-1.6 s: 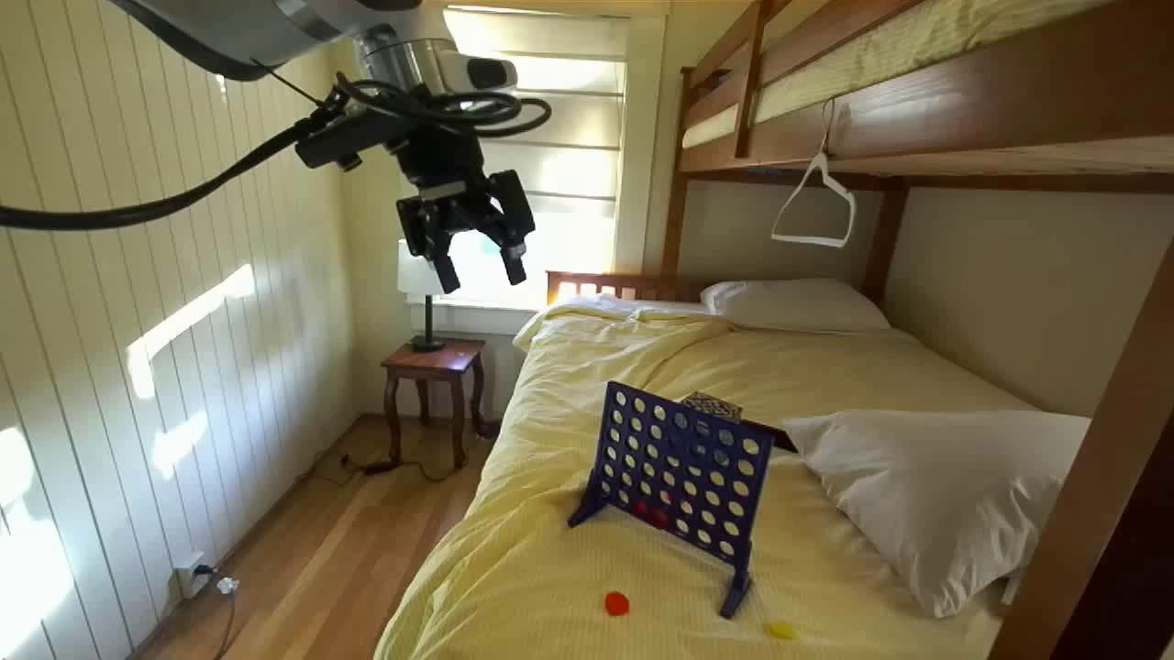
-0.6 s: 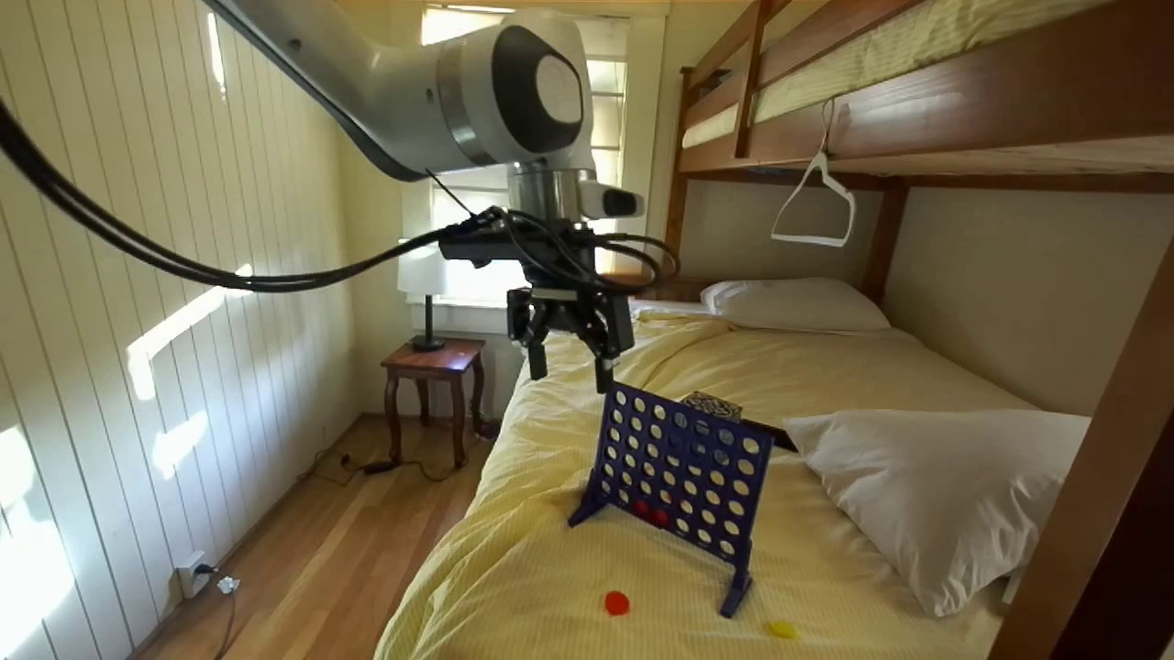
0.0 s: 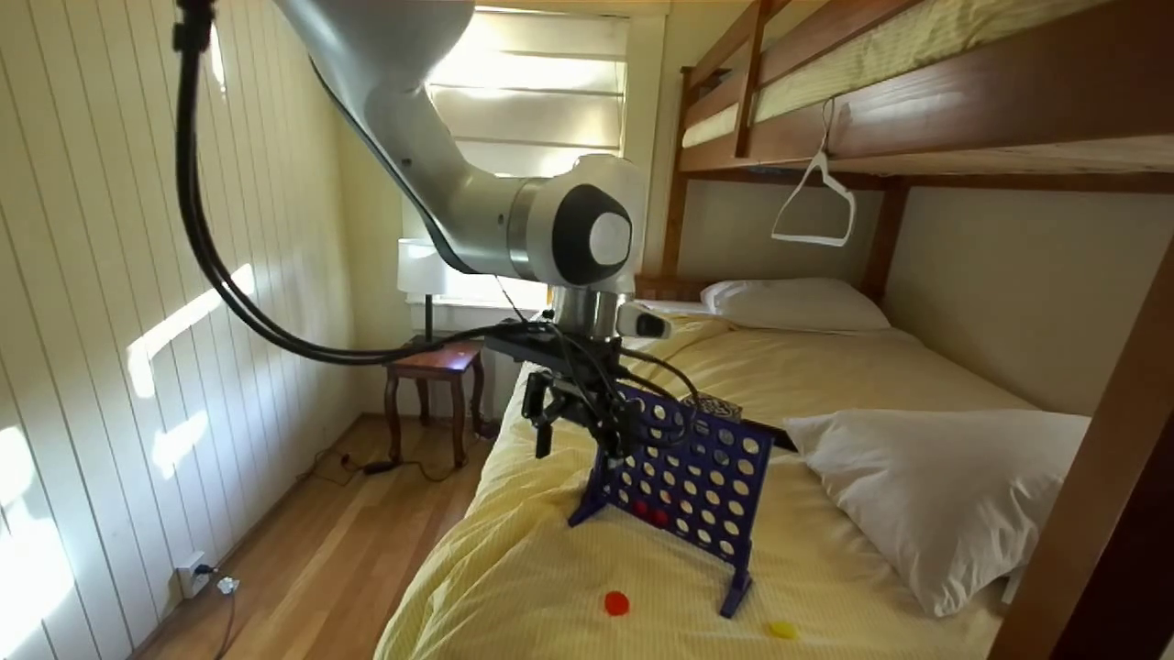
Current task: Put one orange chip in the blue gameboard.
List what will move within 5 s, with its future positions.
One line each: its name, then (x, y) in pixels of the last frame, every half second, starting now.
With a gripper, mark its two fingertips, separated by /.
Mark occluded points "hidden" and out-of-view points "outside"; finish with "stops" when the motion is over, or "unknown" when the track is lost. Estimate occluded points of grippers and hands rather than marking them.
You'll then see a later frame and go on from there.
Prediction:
gripper: (605, 483)/(548, 458) (605, 486)/(548, 460) (615, 551)/(562, 517) (636, 581)/(581, 546) (641, 591)/(587, 558) (643, 599)/(592, 569) (642, 611)/(599, 586) (642, 616)/(603, 594) (636, 614)/(610, 600) (651, 616)/(600, 588) (652, 614)/(608, 589)

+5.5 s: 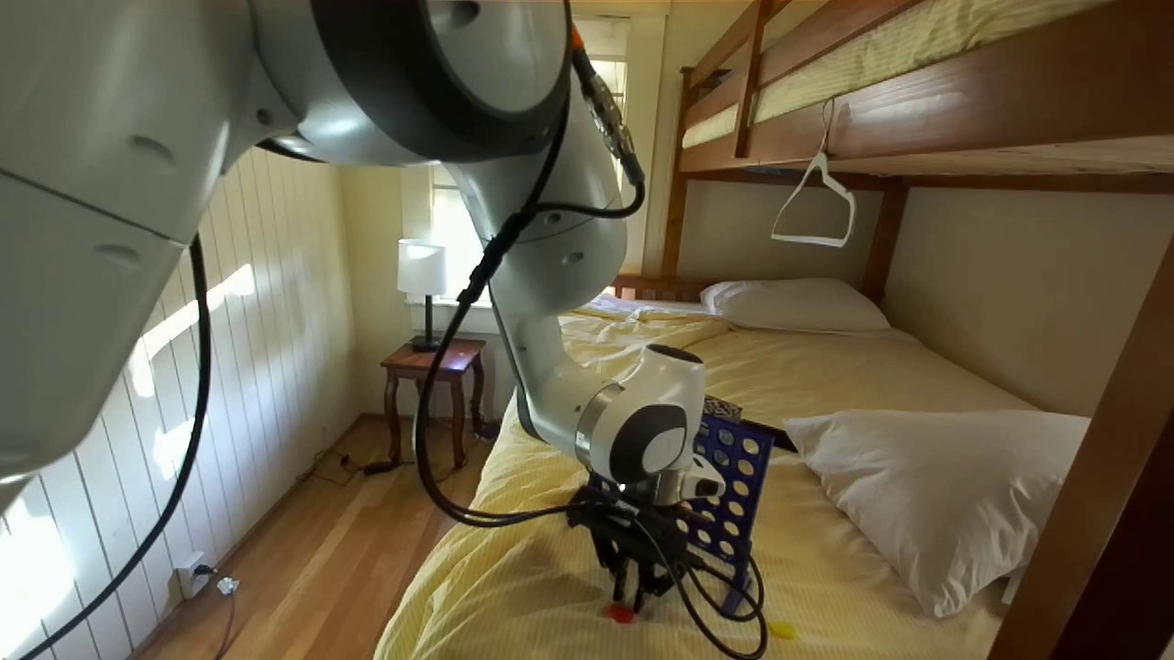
gripper: (639, 608)/(620, 598) (649, 609)/(613, 590) (657, 610)/(613, 589) (657, 616)/(617, 599) (651, 617)/(613, 603) (648, 617)/(610, 603) (640, 616)/(617, 608) (644, 604)/(621, 595) (648, 586)/(622, 575) (663, 584)/(611, 558) (658, 593)/(609, 566)

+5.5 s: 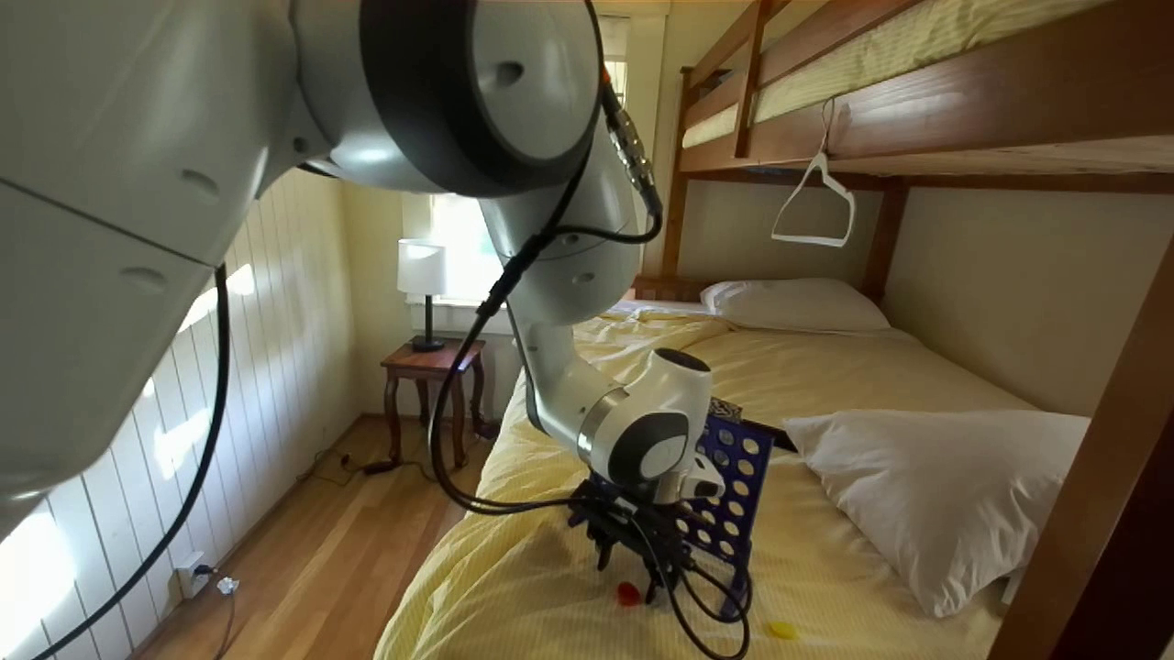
gripper: (650, 599)/(605, 569) (646, 599)/(609, 571) (649, 600)/(615, 573) (648, 598)/(625, 580) (656, 600)/(617, 572) (646, 595)/(625, 580) (649, 599)/(619, 578) (644, 598)/(625, 584) (643, 598)/(626, 586) (655, 605)/(613, 577) (640, 603)/(620, 589)

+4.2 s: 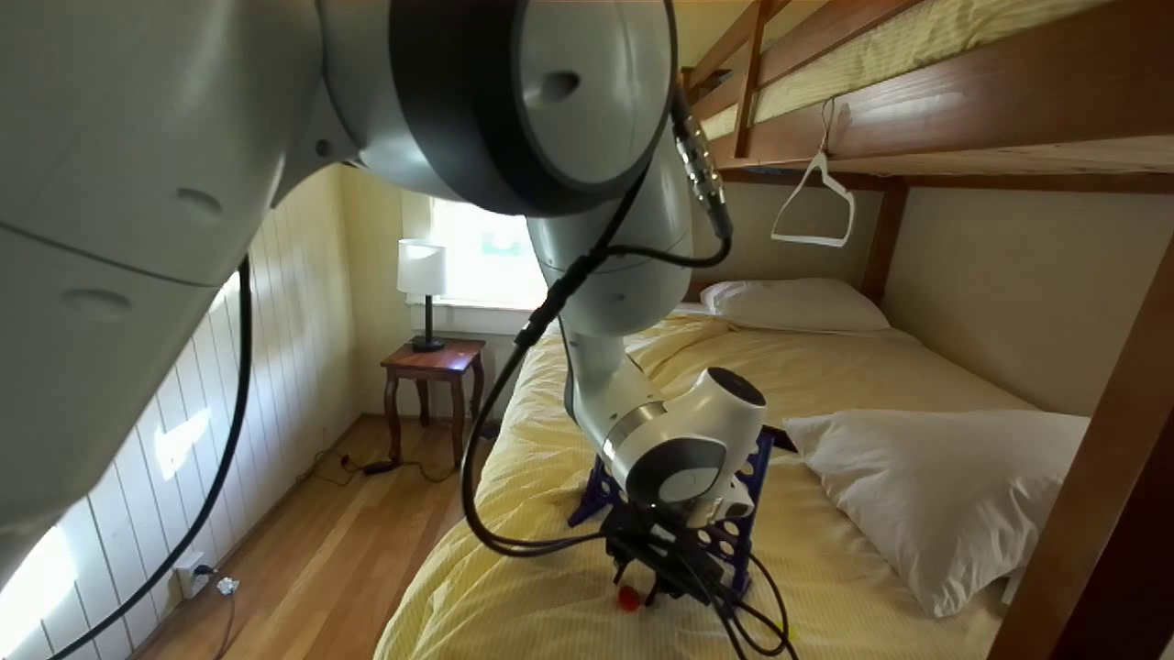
orange-red chip: (627, 598) (627, 598) (619, 561) (610, 523) (602, 484) (619, 410) (629, 365) (629, 361) (631, 358) (634, 365) (641, 373)
gripper: (648, 601)/(620, 583) (648, 605)/(615, 583) (639, 603)/(620, 590) (638, 569)/(618, 556) (621, 479)/(602, 469) (638, 383)/(618, 376) (645, 363)/(626, 357) (646, 359)/(627, 353) (646, 356)/(628, 350) (656, 369)/(638, 362) (651, 369)/(634, 362)

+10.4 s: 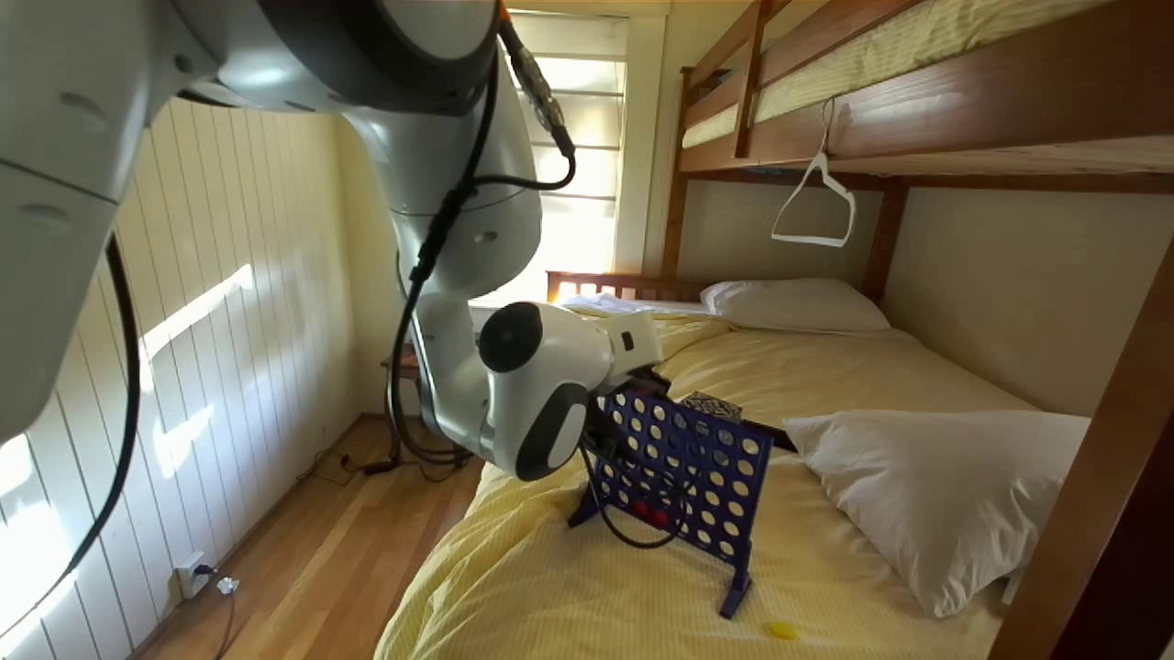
orange-red chip: (640, 391) (640, 391) (637, 390) (634, 389) (633, 391) (633, 391) (633, 391) (630, 429) (624, 499) stops
gripper: (655, 381)/(638, 373) (657, 381)/(640, 372) (654, 381)/(638, 373) (655, 383)/(639, 374) (653, 383)/(637, 375) (653, 384)/(637, 377) (653, 389)/(637, 382) (653, 390)/(633, 381) (653, 392)/(612, 374) (667, 381)/(623, 360) (673, 369)/(628, 347)

